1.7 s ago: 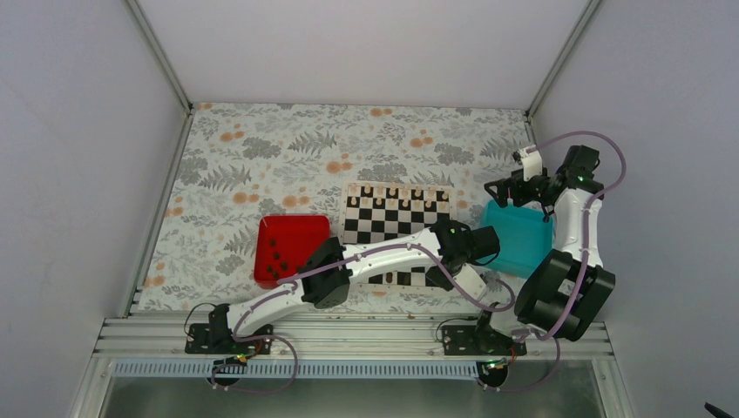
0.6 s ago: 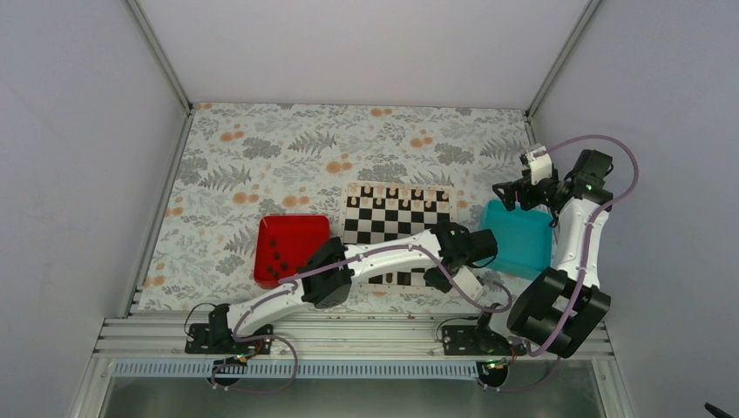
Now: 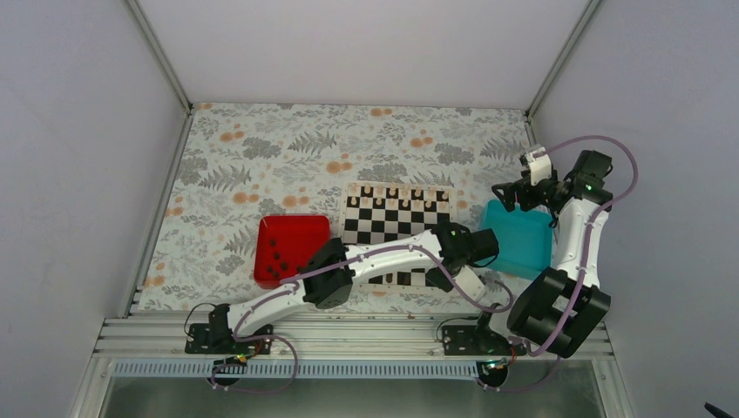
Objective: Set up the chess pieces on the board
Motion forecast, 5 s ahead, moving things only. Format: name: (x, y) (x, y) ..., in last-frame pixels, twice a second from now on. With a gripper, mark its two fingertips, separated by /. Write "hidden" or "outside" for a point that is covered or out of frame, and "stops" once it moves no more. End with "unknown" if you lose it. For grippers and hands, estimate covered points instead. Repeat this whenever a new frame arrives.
robot's left gripper: (448, 279)/(446, 281) (448, 278)/(445, 283) (450, 274)/(445, 280) (428, 246)/(423, 257) (339, 196)/(340, 213) (277, 213)/(280, 227) (276, 232)/(279, 243) (276, 236)/(279, 247) (272, 235)/(275, 246) (269, 240)/(271, 248) (268, 238)/(270, 247)
robot's right gripper: (494, 188)/(524, 175) (494, 189)/(523, 175) (493, 190)/(522, 177) (493, 189)/(521, 175) (493, 184)/(521, 171) (480, 180)/(506, 168) (476, 180)/(501, 167) stops

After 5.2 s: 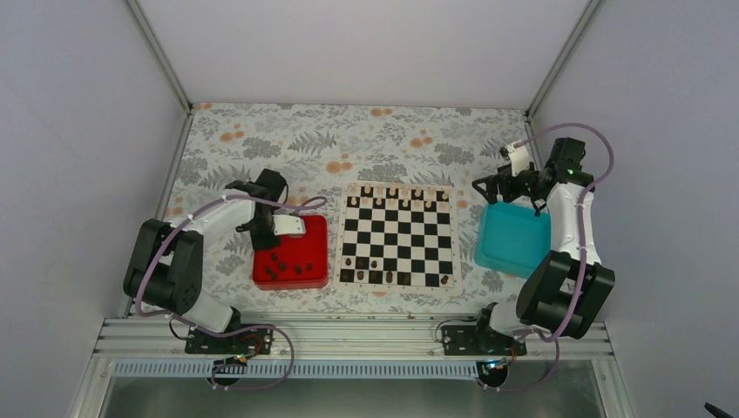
robot's left gripper: (269, 238)/(271, 247) (269, 241)/(270, 247) (273, 241)/(273, 243) (316, 196)/(316, 200) (384, 237)/(383, 240) (395, 253)/(394, 255) (390, 259)/(389, 262) stops

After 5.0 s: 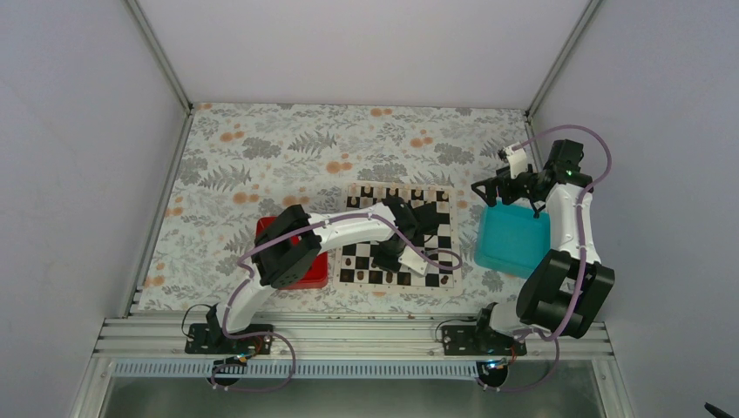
robot's left gripper: (390, 264)/(389, 267) (387, 264)/(386, 266) (390, 261)/(389, 263) (390, 261)/(389, 263) (390, 260)/(389, 263) (391, 258)/(388, 264) (385, 244)/(383, 252) (387, 246)/(384, 254) (393, 253)/(389, 261) stops

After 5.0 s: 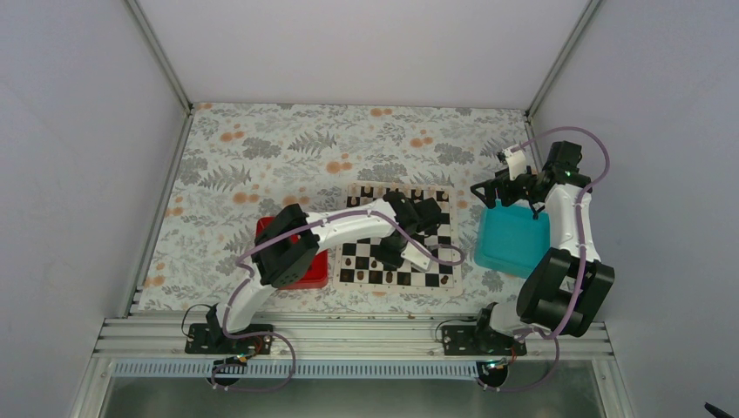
robot's left gripper: (393, 259)/(392, 262) (394, 263)/(393, 265) (390, 265)/(389, 266) (390, 258)/(390, 260) (397, 225)/(394, 232) (290, 113)/(302, 142) (141, 112)/(191, 127) (113, 126)/(167, 130) (114, 125)/(168, 129) (117, 124)/(171, 129) (119, 123)/(173, 129)
robot's right gripper: (472, 189)/(497, 175) (472, 189)/(497, 175) (472, 189)/(497, 176) (472, 189)/(496, 176) (475, 186)/(500, 170) (428, 197)/(436, 161) (406, 235)/(400, 211) (390, 248)/(386, 236) (390, 259)/(387, 251) (390, 264)/(387, 257) (389, 264)/(387, 259)

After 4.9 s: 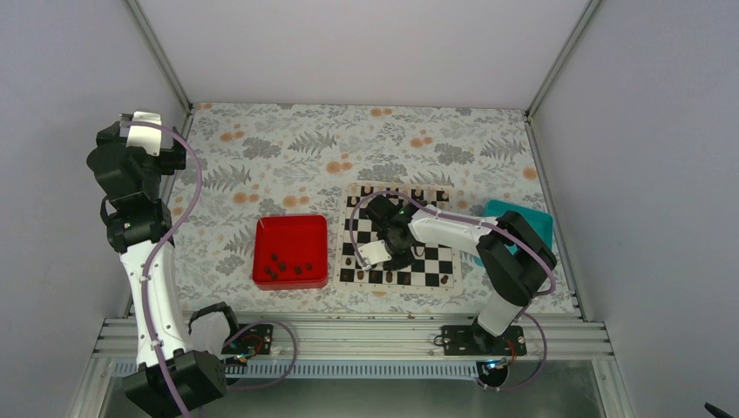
dark chess piece: hidden hidden (404, 224) (461, 195) (471, 162) (458, 149) hidden hidden (443, 162) stops
robot's left gripper: (119, 123)/(173, 129) (120, 123)/(174, 128) (120, 121)/(174, 127) (124, 119)/(178, 125) (126, 118)/(181, 125) (132, 118)/(185, 126) (141, 122)/(192, 131) (144, 121)/(195, 132) stops
robot's right gripper: (389, 264)/(387, 259) (387, 263)/(386, 259) (410, 220)/(410, 216) (494, 205)/(496, 203) (505, 193)/(509, 190) (475, 118)/(477, 117) (436, 145)/(447, 140) (441, 165)/(449, 161) (443, 165)/(452, 160) (446, 155)/(453, 150) (448, 168)/(453, 161)

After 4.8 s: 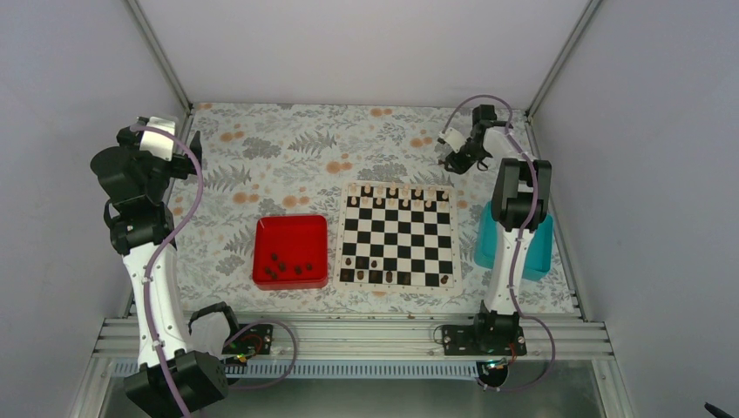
dark chess piece: (443, 162) (443, 162) (443, 162) (443, 162) hidden hidden hidden hidden (512, 240) (512, 240) hidden
robot's left gripper: (148, 121)/(198, 133) (151, 122)/(200, 134) (154, 122)/(203, 136) (156, 124)/(205, 138) (159, 124)/(206, 138) (163, 121)/(209, 138) (171, 125)/(216, 144) stops
robot's right gripper: (447, 169)/(453, 163) (449, 161)/(454, 155) (448, 167)/(452, 160) (443, 166)/(446, 159) (448, 168)/(449, 166) (504, 172)/(505, 170) (531, 252)/(531, 250) (525, 239)/(526, 237) (521, 238)/(523, 228) (530, 225)/(538, 214) (507, 240)/(516, 229)

